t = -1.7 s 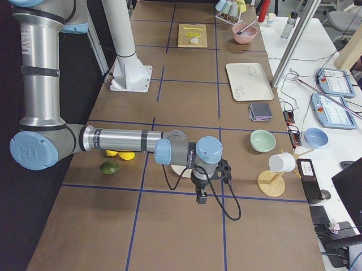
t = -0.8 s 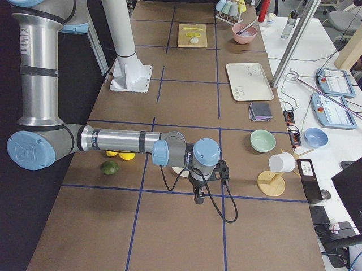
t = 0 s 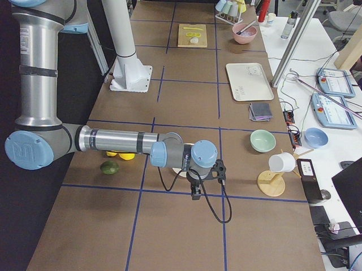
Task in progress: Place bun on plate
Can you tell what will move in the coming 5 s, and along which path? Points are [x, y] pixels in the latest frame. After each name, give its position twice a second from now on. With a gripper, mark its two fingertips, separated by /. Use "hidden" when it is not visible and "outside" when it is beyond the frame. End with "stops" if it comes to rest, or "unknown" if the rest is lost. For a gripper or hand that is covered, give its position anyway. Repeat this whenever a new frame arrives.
round cream plate: [189, 161] [189, 161] [189, 160] [190, 158] [190, 155] [192, 144] [196, 117] [199, 86] [197, 77] stops
right gripper: [196, 200]/[196, 196] [191, 191]/[192, 188] [189, 186]/[189, 183] [187, 184]/[188, 181] [186, 181]/[187, 178] [188, 169]/[188, 166] [193, 138]/[194, 136] [197, 102]/[197, 100] [195, 90]/[195, 88] stops

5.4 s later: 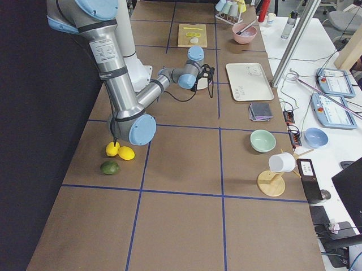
small white bun: [194, 40] [194, 40] [194, 40] [194, 40] [194, 40] [194, 40] [194, 40] [195, 41] [194, 51] [191, 64] [196, 71]
right gripper: [193, 91]/[193, 89] [194, 103]/[194, 100] [194, 115]/[195, 112] [195, 126]/[196, 123] [195, 127]/[196, 125] [195, 128]/[196, 125] [195, 128]/[196, 125] [195, 129]/[196, 126] [195, 129]/[195, 126] stops
left gripper: outside outside outside [191, 41]/[192, 37] [191, 41]/[192, 38] [192, 42]/[192, 39] [192, 43]/[193, 39] [194, 42]/[194, 39] [192, 52]/[192, 49] [190, 66]/[190, 62] [194, 73]/[194, 69]

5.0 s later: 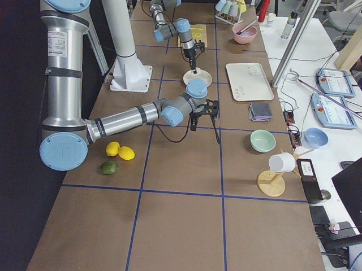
small white bun: [196, 71] [196, 74] [196, 77] stops
right gripper: [193, 131]/[193, 128] [193, 131]/[193, 129] [192, 132]/[193, 129] [192, 132]/[193, 130] [193, 134]/[194, 131] [194, 135]/[194, 132] [195, 144]/[195, 141] [196, 165]/[196, 161] [197, 185]/[197, 182] [194, 193]/[194, 190] [191, 199]/[191, 196]
left gripper: [195, 73]/[195, 69] [194, 76]/[194, 72] [194, 79]/[194, 75] [194, 79]/[194, 76] [194, 73]/[195, 69] [195, 66]/[195, 63] [196, 62]/[196, 59] outside outside outside outside

